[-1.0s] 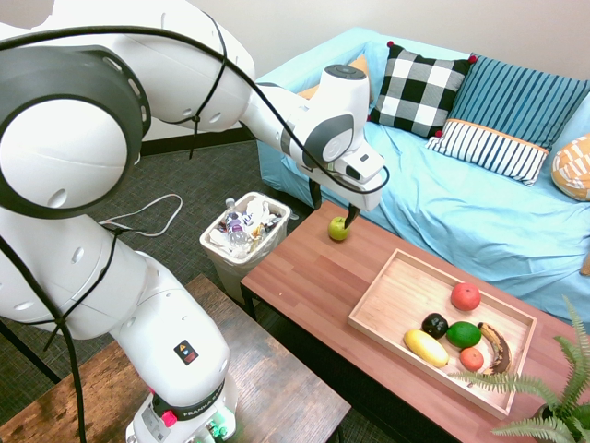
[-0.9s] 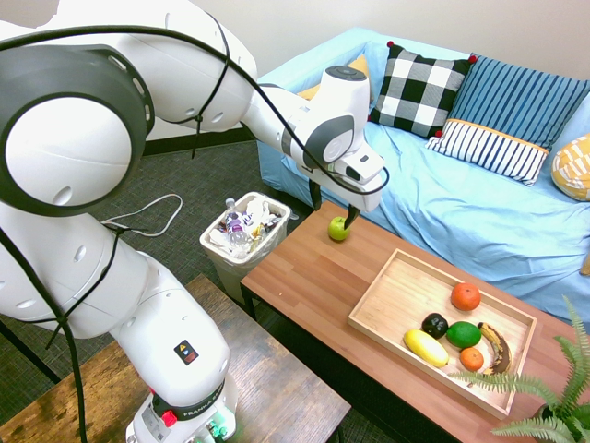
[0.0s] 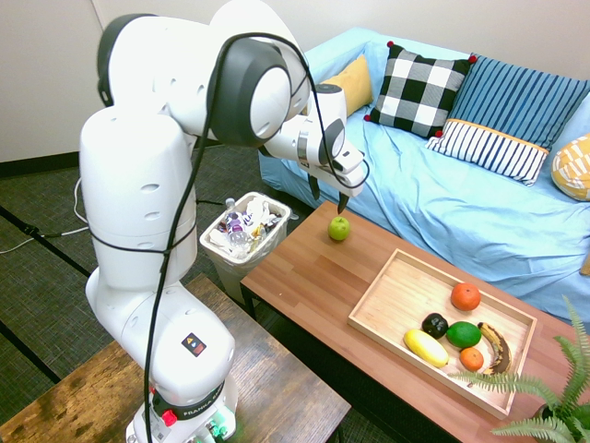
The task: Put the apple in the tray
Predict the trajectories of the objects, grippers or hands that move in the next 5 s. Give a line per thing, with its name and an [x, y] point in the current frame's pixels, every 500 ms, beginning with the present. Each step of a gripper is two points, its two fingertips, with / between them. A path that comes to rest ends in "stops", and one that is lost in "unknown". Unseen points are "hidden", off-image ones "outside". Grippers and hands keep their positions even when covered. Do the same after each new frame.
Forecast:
green apple: [338, 229] [338, 229] [340, 230] [341, 230] [342, 229] [381, 220] [419, 247] [417, 276] [404, 294] [401, 300] [399, 299]
gripper: [341, 209]/[320, 196] [344, 224]/[326, 212] [349, 235]/[331, 223] [351, 236]/[333, 224] [349, 233]/[335, 224] [383, 223]/[369, 213] [425, 253]/[409, 239] [423, 284]/[407, 268] [410, 301]/[395, 285] [407, 308]/[392, 292] [415, 304]/[396, 283]

